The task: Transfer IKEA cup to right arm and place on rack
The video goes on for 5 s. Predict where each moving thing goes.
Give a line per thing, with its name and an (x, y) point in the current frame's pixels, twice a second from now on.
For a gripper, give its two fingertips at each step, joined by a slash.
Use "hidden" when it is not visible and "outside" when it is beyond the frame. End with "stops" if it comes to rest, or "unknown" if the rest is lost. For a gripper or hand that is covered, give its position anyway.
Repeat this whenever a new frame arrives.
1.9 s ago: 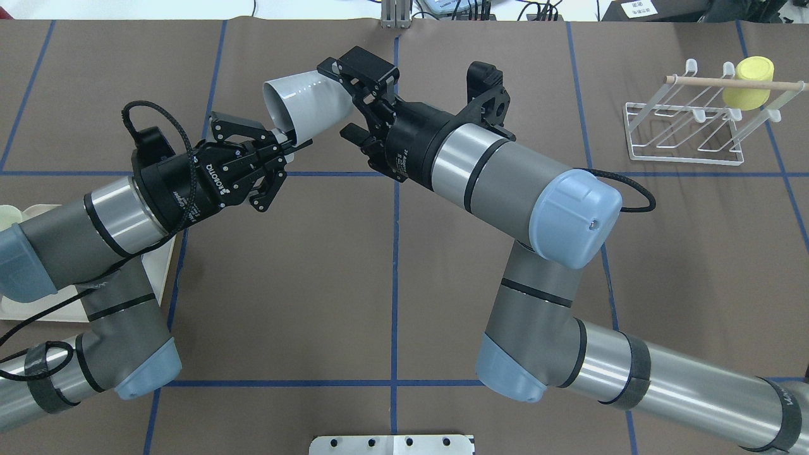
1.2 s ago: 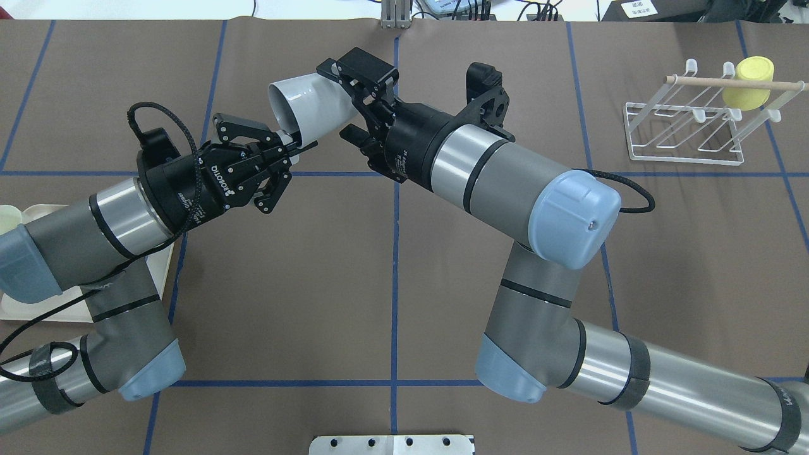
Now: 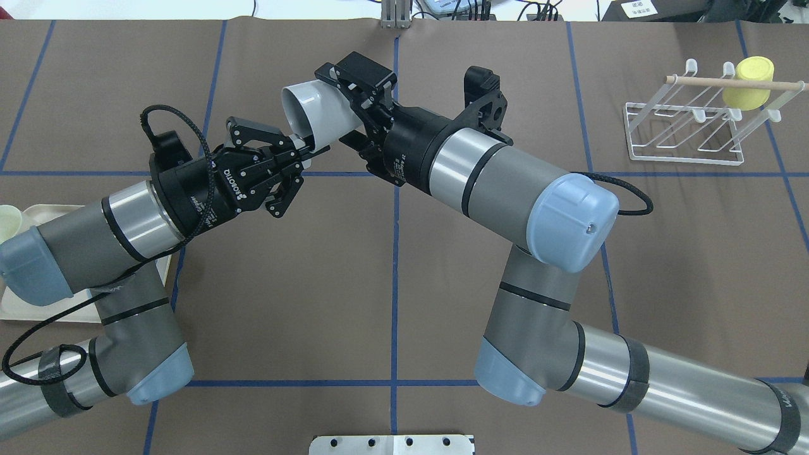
grey cup: (324, 112) (324, 114) (328, 109) (344, 95) (402, 76) (487, 47) (572, 15) hidden hidden (709, 4) (720, 19)
robot's left gripper: (327, 141)/(326, 139) (328, 141)/(328, 139) (330, 153)/(322, 129) (325, 173)/(303, 113) (324, 173)/(303, 113) (321, 170)/(310, 118) (312, 164)/(319, 121) (286, 162)/(320, 132) (256, 163)/(296, 137) (203, 165)/(257, 148) (184, 164)/(240, 149)
robot's right gripper: (322, 73)/(343, 131) (322, 73)/(343, 131) (323, 79)/(339, 123) (341, 55)/(356, 100) (394, 42)/(413, 78) (485, 15)/(510, 41) outside outside outside outside (704, 11)/(746, 9)

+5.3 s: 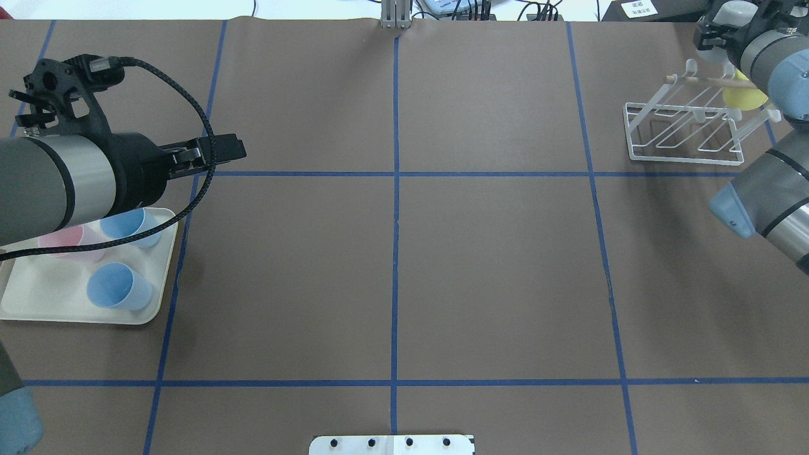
grey cup: (727, 29) (729, 35) (732, 41) (732, 46) (730, 51) (723, 61) (721, 68) (720, 70) (720, 70) (720, 70) hidden
robot's left gripper: (183, 164)/(239, 149) (183, 164)/(240, 149) (184, 165)/(240, 150) (185, 166)/(241, 151) (185, 166)/(241, 151) (185, 166)/(241, 150) (185, 166)/(241, 151) (185, 166)/(241, 150) (169, 163)/(226, 148) (73, 146)/(137, 139) outside/(12, 180)
robot's right gripper: (707, 26)/(748, 24) (707, 31)/(748, 28) (709, 37)/(750, 34) (712, 44)/(753, 41) (710, 48)/(751, 45) (706, 47)/(748, 44) (700, 46)/(753, 42) (707, 20)/(763, 17) outside outside outside

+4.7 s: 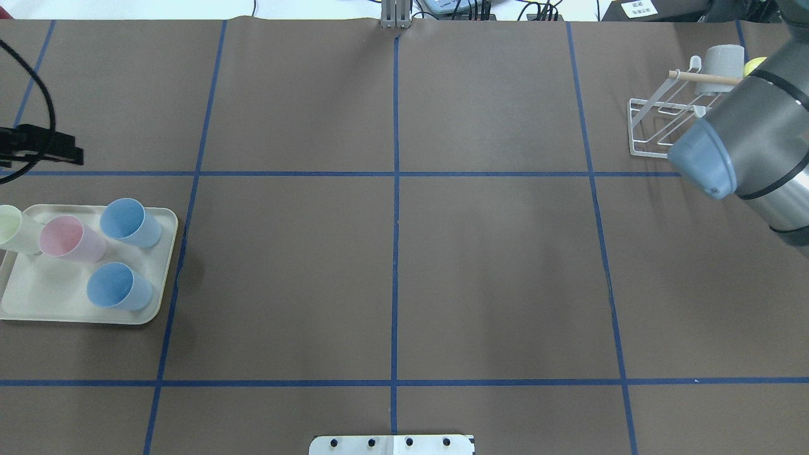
cream white cup: (18, 230) (18, 230) (18, 230) (18, 230) (18, 230) (18, 230) (18, 230) (18, 230) (15, 221) (9, 174) (2, 128)
robot's left gripper: (8, 161)/(74, 160) outside outside outside outside outside outside outside/(4, 237) outside outside outside
robot's right gripper: outside outside/(571, 3) (445, 9)/(485, 53) (389, 20)/(429, 72) (363, 16)/(400, 75) (360, 19)/(396, 78) (360, 25)/(397, 83) (361, 27)/(397, 84) (362, 30)/(398, 86) (362, 30)/(398, 87) (355, 32)/(389, 90)

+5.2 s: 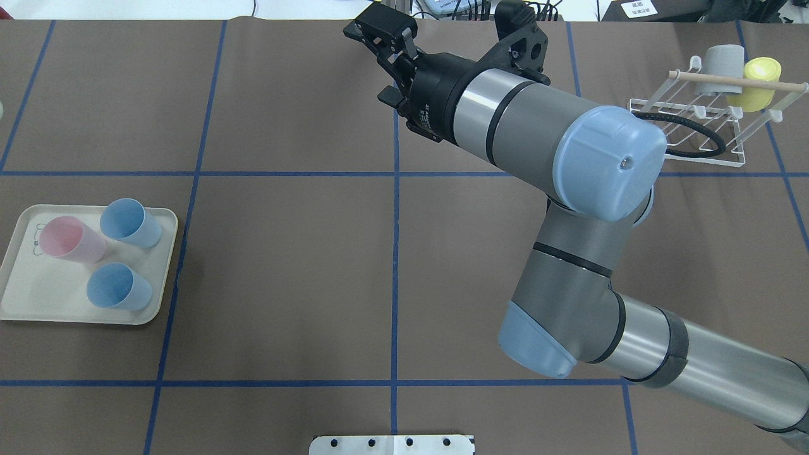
cream white cup: (0, 111) (57, 61) (117, 27) (184, 34) (251, 42) (280, 51) (303, 66) (317, 73) (333, 81) (347, 89) (351, 87)
robot's left gripper: outside (28, 63)/(28, 62) (120, 54)/(120, 52) (200, 67)/(200, 65) (256, 78)/(255, 76) (282, 84)/(281, 82) (309, 102)/(308, 100) (322, 107)/(321, 105) (335, 116)/(334, 114) (350, 120)/(350, 118) (355, 121)/(355, 119)
robot's right gripper: (352, 30)/(383, 90) (352, 27)/(377, 90) (351, 23)/(375, 88) (350, 22)/(369, 90) (348, 19)/(364, 90) (350, 26)/(360, 98) (349, 29)/(359, 100) stops

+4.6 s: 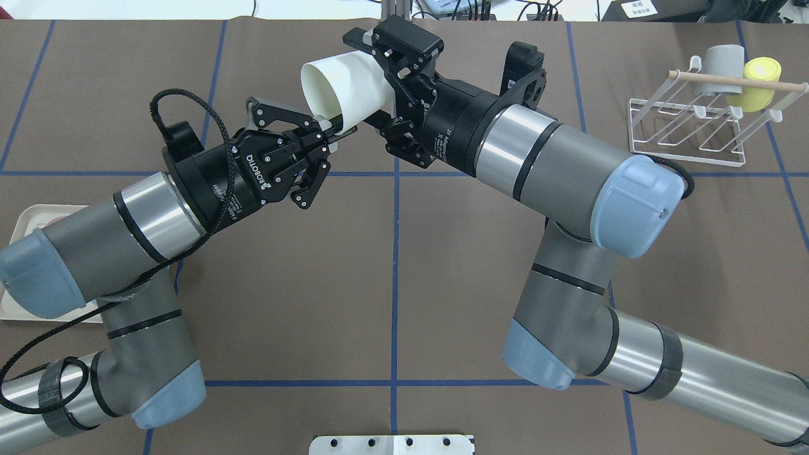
cream white cup: (350, 90) (351, 86) (352, 83) (381, 61) (422, 31) hidden hidden hidden hidden hidden hidden
robot's left gripper: (352, 121)/(351, 119) (356, 121)/(355, 119) (354, 130)/(349, 114) (346, 158)/(325, 93) (325, 163)/(314, 109) (301, 169)/(312, 131) (274, 167)/(308, 137) (269, 172)/(305, 143) (251, 174)/(295, 151) (193, 158)/(249, 147) (183, 158)/(240, 148)
robot's right gripper: (350, 38)/(360, 106) (348, 39)/(358, 103) (348, 40)/(357, 92) (374, 16)/(381, 68) outside/(438, 32) outside outside outside outside outside/(729, 7) (697, 6)/(737, 13)

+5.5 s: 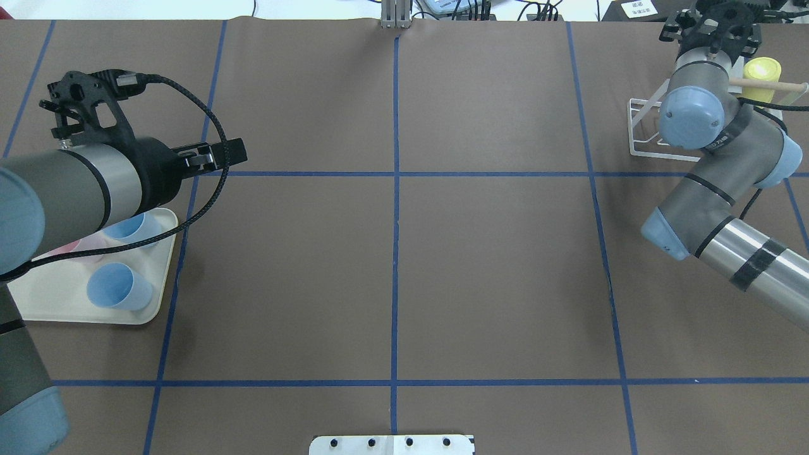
robot's left gripper: (182, 158)/(239, 148) (183, 159)/(240, 149) (183, 159)/(240, 149) (183, 159)/(240, 149) (184, 159)/(241, 149) (184, 159)/(241, 149) (184, 160)/(241, 149) (185, 160)/(241, 149) (185, 160)/(242, 149) (184, 161)/(241, 150) (144, 148)/(202, 140)
robot's right gripper: (695, 8)/(735, 14) outside/(724, 6) (682, 7)/(722, 13) (684, 15)/(723, 21) (689, 20)/(729, 27) (686, 28)/(726, 34) (681, 34)/(720, 39) (679, 37)/(719, 43) (669, 34)/(722, 43) (670, 2)/(725, 13) outside

